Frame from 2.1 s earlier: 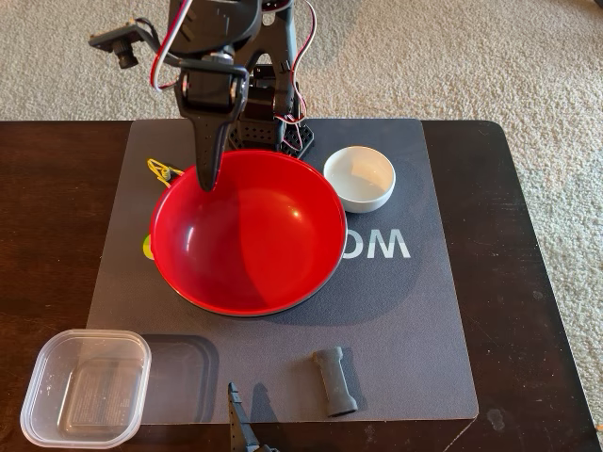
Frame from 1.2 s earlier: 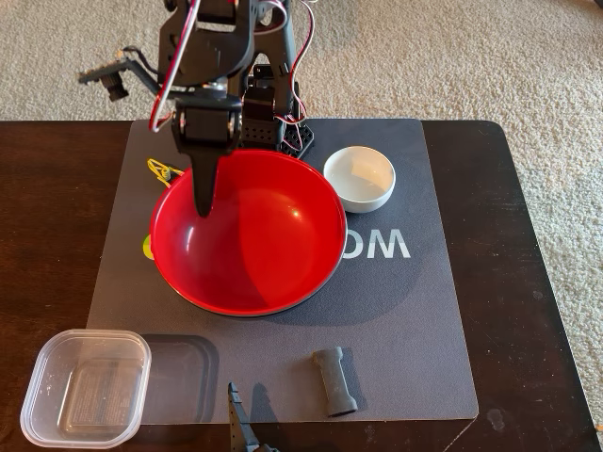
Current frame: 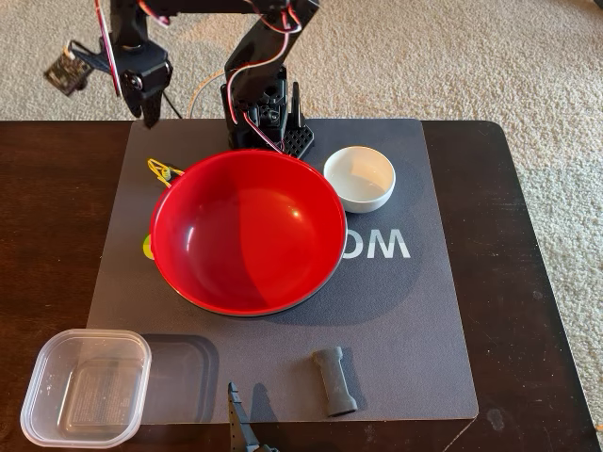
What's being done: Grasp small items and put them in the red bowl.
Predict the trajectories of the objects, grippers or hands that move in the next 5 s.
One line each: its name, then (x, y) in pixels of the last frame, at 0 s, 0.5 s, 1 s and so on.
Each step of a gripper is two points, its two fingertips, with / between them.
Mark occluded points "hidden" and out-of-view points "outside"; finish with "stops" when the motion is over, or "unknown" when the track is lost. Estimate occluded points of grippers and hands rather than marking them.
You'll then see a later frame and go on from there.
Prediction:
yellow wire clip: (165, 173) (165, 173) (165, 173) (164, 179) (163, 187) (163, 192) (163, 192) (164, 191) (169, 186) hidden hidden
black robot gripper: (151, 123)/(150, 128) (151, 142)/(124, 154) (164, 156)/(125, 171) (169, 165)/(132, 179) (170, 174)/(139, 186) (177, 171)/(147, 180) (171, 159)/(139, 174) (169, 186)/(134, 202) (174, 186)/(156, 197) (175, 186)/(170, 191) (167, 174)/(163, 178)

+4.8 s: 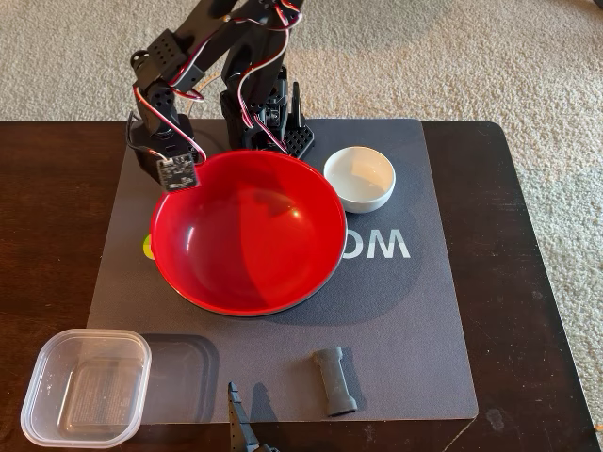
yellow wire clip: hidden (56, 354) (56, 354) (56, 354) (48, 357) (39, 360) (29, 363) (36, 353) (80, 313) (100, 294) (100, 293)
black robot gripper: (174, 184)/(170, 188) (153, 154)/(149, 159) (92, 221)/(93, 236) (38, 316)/(38, 343) (49, 331)/(44, 351) (53, 336)/(48, 347) (45, 323)/(37, 332) (20, 287)/(13, 314) (9, 263)/(3, 287) (41, 274)/(47, 289) (71, 288)/(89, 295)

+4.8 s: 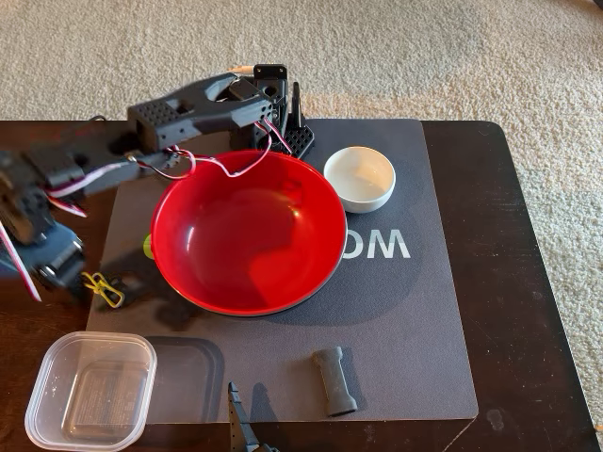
yellow wire clip: (104, 290) (97, 296) (90, 302) (89, 303) (89, 303) (89, 303) (89, 303) (87, 302) (79, 296) (51, 277) (51, 277)
black robot gripper: (70, 290)/(85, 298) (71, 287)/(94, 292) (73, 283)/(103, 286) (72, 282)/(95, 292) (70, 281)/(84, 301) (70, 282)/(76, 309) (77, 293)/(82, 313) (78, 296)/(82, 312) (81, 296)/(84, 304) (70, 287)/(73, 296) (85, 323)/(94, 352)

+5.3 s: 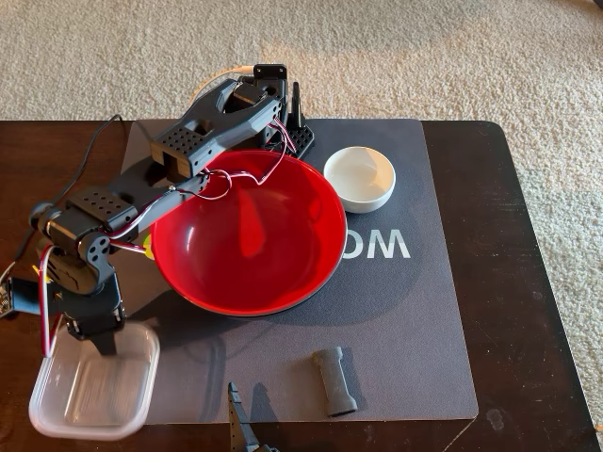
clear plastic container: (95, 379) (189, 291) (283, 202) (237, 229) stops
black pointed plastic part: (246, 426) (246, 426) (246, 426) (246, 426) (246, 426) (246, 426) (246, 426) (232, 430) (215, 434) hidden hidden
black robot gripper: (104, 337)/(109, 356) (168, 245)/(175, 260) (232, 153)/(240, 164) (202, 183)/(230, 217) (182, 235)/(201, 273) (168, 388)/(200, 422) (209, 406)/(266, 428) (220, 416)/(246, 423) (193, 399)/(205, 403) (137, 349)/(145, 352) (183, 312)/(209, 325)

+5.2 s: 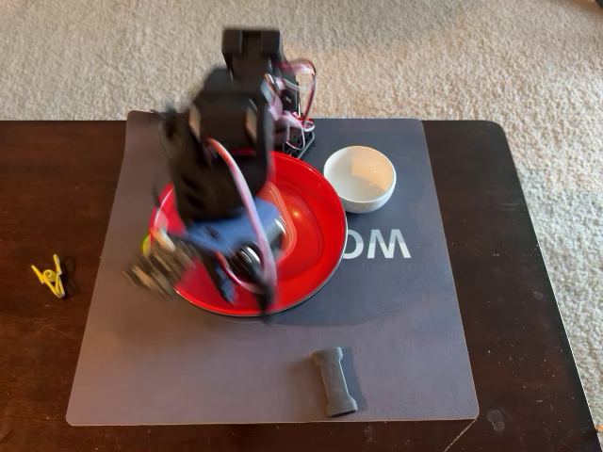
gray bone-shaped grip: (334, 381) hidden hidden (262, 379) (214, 335) (226, 265) (243, 224) (241, 228) stops
small white bowl: (359, 179) (359, 179) (359, 179) (359, 179) (359, 179) (359, 179) (359, 179) (359, 179) (359, 179) (345, 183) (337, 187)
black robot gripper: (229, 301)/(267, 320) (277, 340)/(310, 350) (325, 379)/(352, 380) (265, 377)/(288, 385) (198, 333)/(211, 351) (208, 250)/(234, 272) (249, 183)/(305, 194) (321, 166)/(394, 148) (366, 167)/(416, 147) (349, 181)/(386, 172) (351, 186)/(384, 179)

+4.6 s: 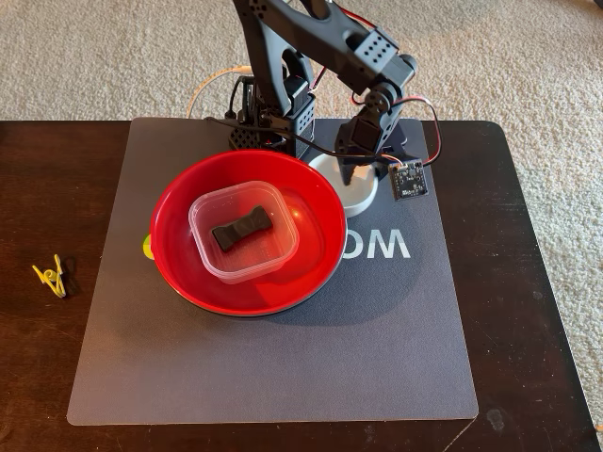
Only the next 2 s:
small white bowl: (342, 185) (335, 188) (329, 191) stops
black robot gripper: (347, 185)/(381, 177) (352, 187)/(385, 179) (358, 189)/(389, 181) (347, 192)/(375, 188) (352, 198)/(370, 196)

